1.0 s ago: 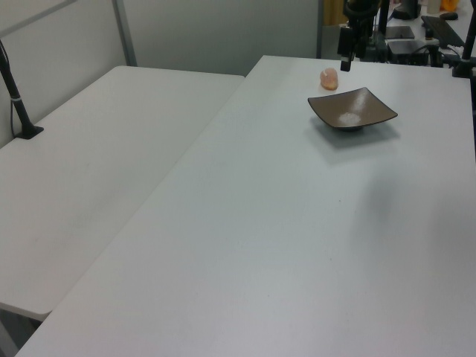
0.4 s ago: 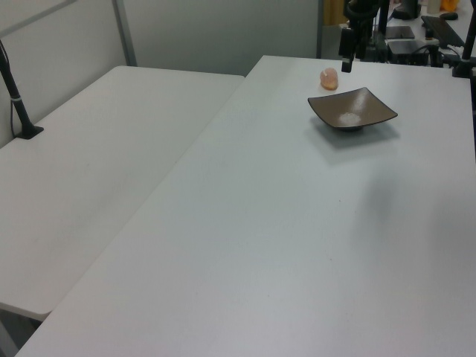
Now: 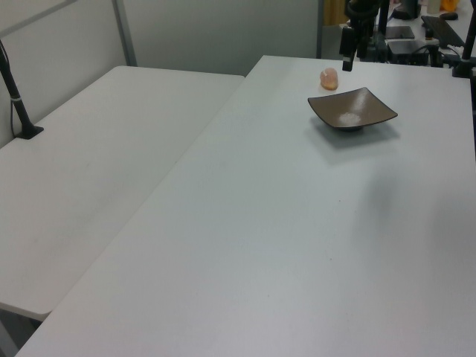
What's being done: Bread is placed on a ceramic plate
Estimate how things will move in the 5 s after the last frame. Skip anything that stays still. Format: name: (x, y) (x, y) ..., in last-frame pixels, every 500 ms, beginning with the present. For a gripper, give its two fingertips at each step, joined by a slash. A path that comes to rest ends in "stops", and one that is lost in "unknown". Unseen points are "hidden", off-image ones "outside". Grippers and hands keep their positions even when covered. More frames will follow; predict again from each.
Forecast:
small bread roll: (329, 79) (329, 79) (329, 79) (329, 79) (329, 79) (329, 79) (329, 79) (331, 64) (337, 57) (335, 65) (336, 82)
gripper: (360, 59)/(348, 71) (356, 48)/(339, 58) (357, 40)/(334, 44) (353, 50)/(330, 50) (346, 63)/(324, 63) (341, 75)/(320, 75) (335, 81)/(323, 81) (335, 68)/(324, 68) (341, 59)/(330, 59) (341, 61)/(330, 63) (342, 82)/(331, 85)

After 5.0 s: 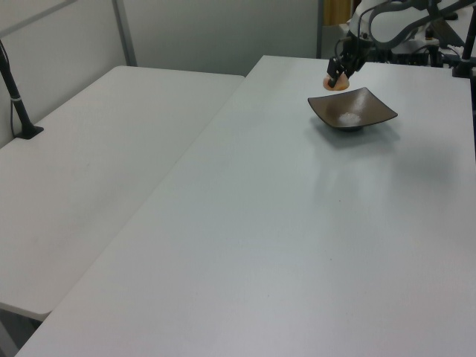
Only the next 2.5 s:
small bread roll: (336, 83) (343, 110) (347, 113) stops
gripper: (342, 83)/(331, 86) (346, 101)/(329, 107) (350, 93)/(330, 100) (367, 59)/(349, 68) (376, 60)/(364, 76) (363, 68)/(352, 84)

